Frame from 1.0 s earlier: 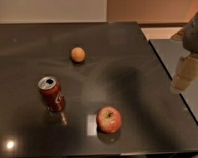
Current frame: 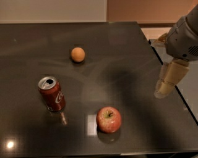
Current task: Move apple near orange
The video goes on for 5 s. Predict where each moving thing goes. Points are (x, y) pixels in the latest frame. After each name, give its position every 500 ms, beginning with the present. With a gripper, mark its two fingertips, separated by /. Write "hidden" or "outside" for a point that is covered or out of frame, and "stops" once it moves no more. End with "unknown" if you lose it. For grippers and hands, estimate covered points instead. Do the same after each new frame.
red apple: (109, 120) (109, 120) (109, 120) (109, 120) (109, 120) (109, 120) (108, 121) (107, 111) (107, 90) (106, 71) (102, 60)
robot gripper: (151, 44)/(158, 96) (137, 56)/(147, 110) (122, 67)/(135, 123) (114, 77)/(129, 133) (109, 84)/(125, 142) (106, 93)/(120, 143) (104, 106)/(111, 135) (104, 97)/(109, 124) (106, 78)/(107, 101) (106, 61)/(104, 80) (104, 51)/(100, 67)

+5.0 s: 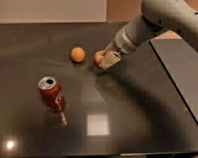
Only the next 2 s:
red apple: (102, 60) (97, 57) (94, 57) stops
robot gripper: (104, 51)/(100, 67) (99, 49)/(95, 64) (96, 50)/(93, 64) stops

